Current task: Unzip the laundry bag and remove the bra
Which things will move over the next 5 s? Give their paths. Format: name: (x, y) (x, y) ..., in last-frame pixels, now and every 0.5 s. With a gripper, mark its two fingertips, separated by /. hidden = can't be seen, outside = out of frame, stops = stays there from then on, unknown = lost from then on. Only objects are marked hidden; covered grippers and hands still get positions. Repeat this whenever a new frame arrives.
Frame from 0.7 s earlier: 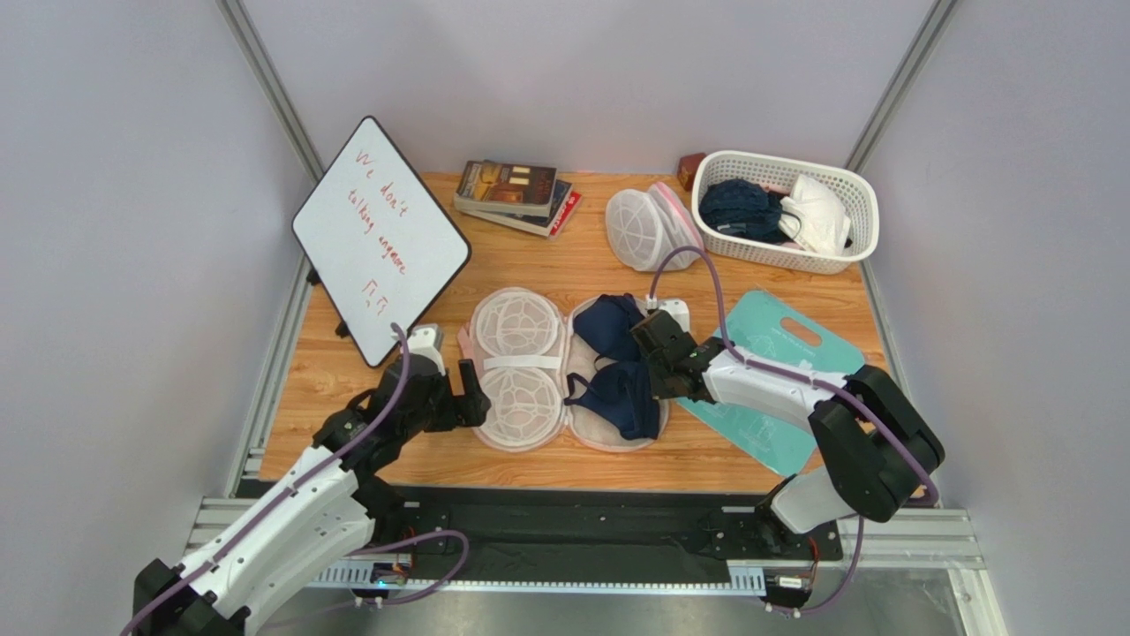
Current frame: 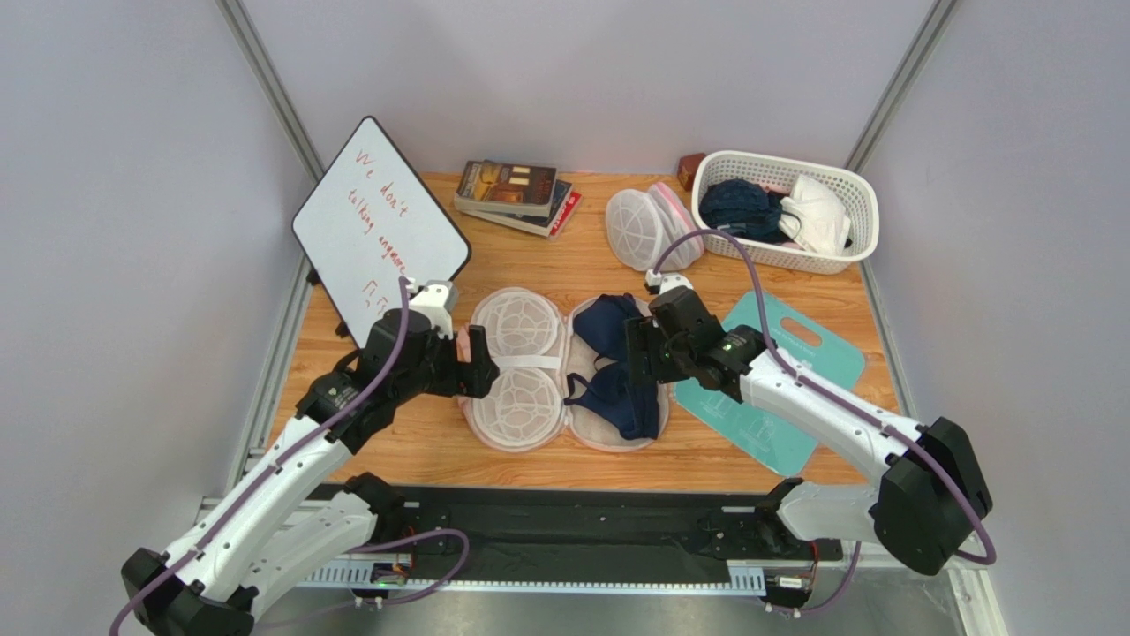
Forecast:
navy blue bra: (616, 366) (616, 366) (616, 368) (634, 323) (728, 211) (749, 168) stops
robot's left gripper: (449, 363)/(496, 369) (449, 362)/(496, 370) (447, 362)/(494, 370) (444, 364)/(491, 375) (437, 358)/(485, 370) (434, 356)/(482, 369) (429, 356)/(478, 368) stops
robot's right gripper: (631, 371)/(670, 364) (622, 409)/(662, 401) (637, 409)/(638, 409) (652, 334)/(653, 333) (757, 213)/(758, 214) (777, 173)/(778, 173) (754, 176)/(803, 186) (769, 185)/(822, 199) (660, 317)/(705, 316) (658, 370)/(678, 370) (656, 384)/(671, 383)

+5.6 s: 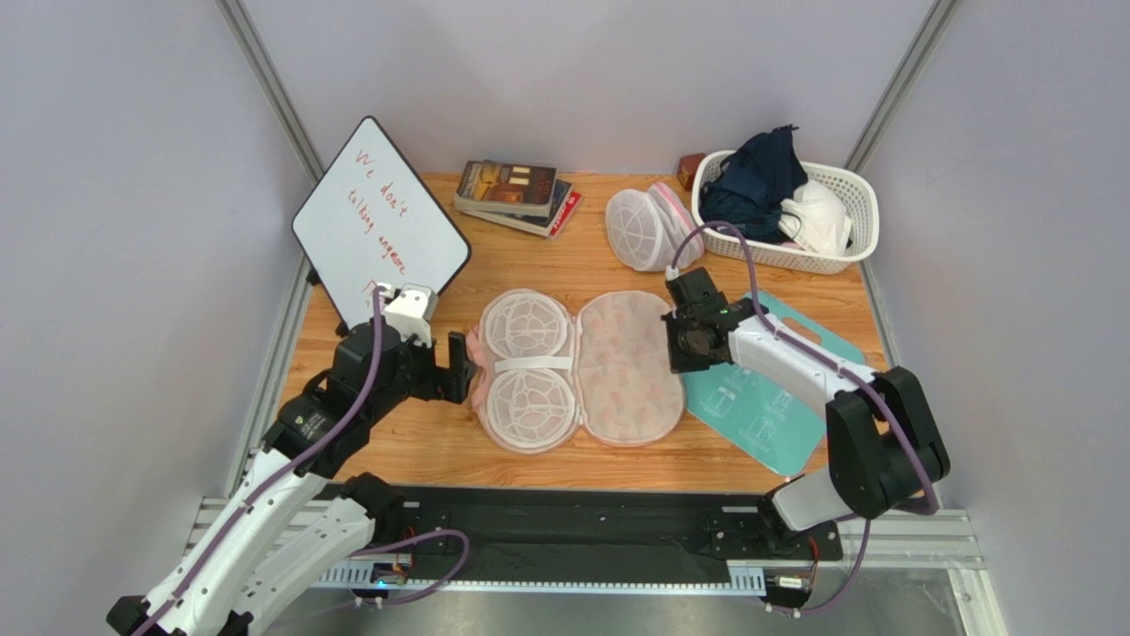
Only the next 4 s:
pink patterned clamshell laundry bag: (579, 369) (620, 355) (638, 346) (623, 354) (616, 356) (608, 357) stops
robot's left gripper: (425, 353)/(474, 365) (425, 353)/(475, 365) (426, 353)/(475, 366) (427, 354)/(476, 367) (427, 354)/(476, 367) (427, 354)/(476, 367) (423, 353)/(473, 365) (412, 350)/(463, 360) (401, 348)/(454, 355)
robot's right gripper: (679, 369)/(679, 369) (704, 326)/(705, 326) (680, 315)/(680, 315) (625, 342)/(625, 342) (589, 350)/(590, 350) (550, 365)/(599, 347) (614, 348)/(663, 343) (704, 340)/(754, 351) (717, 350)/(768, 362)

